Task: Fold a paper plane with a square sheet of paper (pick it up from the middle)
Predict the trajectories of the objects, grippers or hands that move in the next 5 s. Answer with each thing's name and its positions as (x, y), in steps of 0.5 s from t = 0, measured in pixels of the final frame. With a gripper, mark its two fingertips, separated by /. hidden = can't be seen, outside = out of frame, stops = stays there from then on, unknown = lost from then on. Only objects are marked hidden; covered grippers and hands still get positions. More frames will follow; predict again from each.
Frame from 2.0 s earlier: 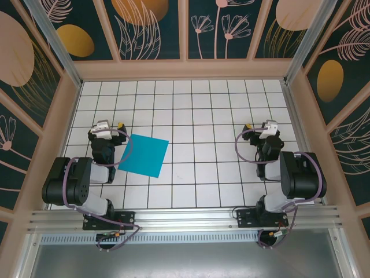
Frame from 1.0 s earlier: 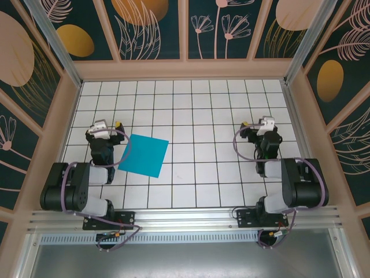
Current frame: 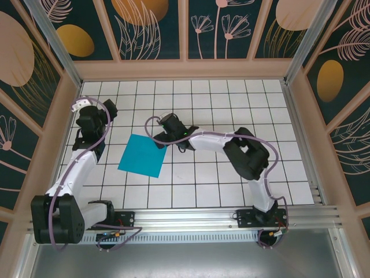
turquoise square sheet of paper: (143, 155) (157, 148) (173, 140) (196, 130) (196, 130) (196, 130) (195, 130) (190, 132) (183, 130) (183, 131) (190, 133)
robot's left gripper: (88, 114)/(106, 103) (89, 115)/(107, 103) (93, 115)/(110, 103) (97, 115)/(114, 103) (103, 115)/(119, 104) (104, 114)/(119, 103) (104, 114)/(120, 103) (104, 114)/(120, 103) (115, 113)/(128, 103) (127, 118)/(139, 109) (137, 120)/(148, 112)
robot's right gripper: (159, 138)/(175, 128) (155, 140)/(170, 129) (193, 130)/(210, 124) (201, 123)/(219, 120) (186, 130)/(203, 124) (189, 131)/(205, 125) (192, 130)/(204, 125) (193, 129)/(201, 126) (179, 126)/(182, 127) (186, 128)/(193, 130) (193, 129)/(201, 130)

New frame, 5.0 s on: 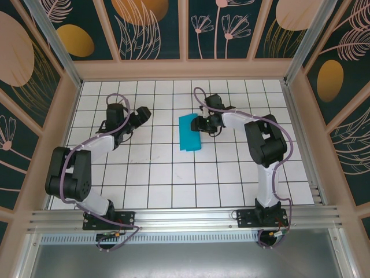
robot's left gripper: (138, 120)/(148, 112) (162, 121)/(169, 116) (177, 123)/(182, 120) (177, 124)/(182, 121) (173, 123)/(178, 120) (173, 123)/(178, 120) (179, 122)/(182, 120) (183, 123)/(186, 122) (186, 126)/(188, 125) stops
robot's right gripper: (193, 129)/(201, 130) (196, 128)/(204, 129) (198, 130)/(205, 130) (199, 130)/(205, 130) (199, 130)/(205, 130) (199, 130)/(206, 130) (198, 130)/(206, 130) (198, 130)/(206, 130) (198, 131)/(206, 130) (198, 131)/(206, 130) (200, 127)/(208, 126)

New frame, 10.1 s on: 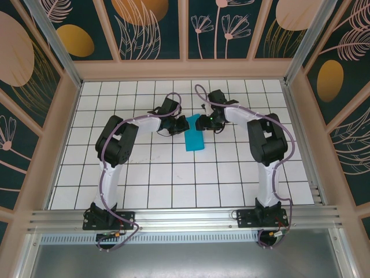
robot's right gripper: (198, 128)/(207, 128) (194, 122)/(194, 122) (196, 129)/(197, 129) (203, 131)/(203, 131) (195, 126)/(195, 126) (200, 126)/(200, 126) (195, 118)/(196, 118) (199, 119)/(199, 119) (195, 114)/(195, 114) (197, 117)/(197, 117) (201, 118)/(201, 118)

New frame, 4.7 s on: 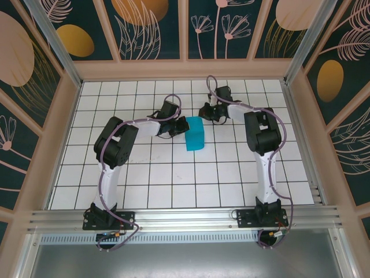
turquoise square sheet of paper: (194, 133) (194, 133) (195, 133) (195, 133) (194, 132) (192, 133) (183, 136) (175, 138) (179, 139) (189, 137) (189, 138)
robot's left gripper: (186, 129)/(187, 129) (186, 129)/(187, 129) (186, 129)/(187, 129) (186, 129)/(187, 129) (185, 122)/(188, 121) (161, 120)/(167, 116) (154, 129)/(161, 125) (151, 130)/(155, 127) (153, 129)/(157, 126) (174, 135)/(177, 134) (180, 141)/(182, 140)
robot's right gripper: (199, 115)/(199, 115) (196, 130)/(196, 130) (199, 140)/(199, 140) (204, 148)/(204, 148) (206, 129)/(208, 130) (198, 135)/(202, 136) (180, 145)/(184, 147) (176, 129)/(177, 129) (181, 125)/(182, 126) (201, 126)/(202, 126) (200, 128)/(200, 129)

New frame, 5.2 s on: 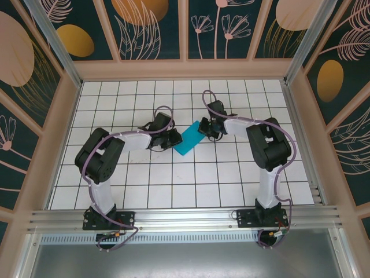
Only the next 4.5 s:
turquoise square sheet of paper: (189, 138) (184, 144) (182, 146) (182, 146) (180, 142) stops
robot's left gripper: (179, 141)/(181, 140) (176, 140)/(178, 139) (177, 136)/(178, 136) (175, 153)/(175, 153) (173, 146)/(174, 146) (178, 138)/(179, 138) (181, 148)/(182, 148) (182, 150)/(182, 150) stops
robot's right gripper: (200, 131)/(201, 131) (199, 138)/(200, 139) (193, 139)/(194, 139) (189, 142)/(189, 142) (191, 141)/(191, 141) (190, 139)/(190, 139) (188, 146)/(188, 147) stops

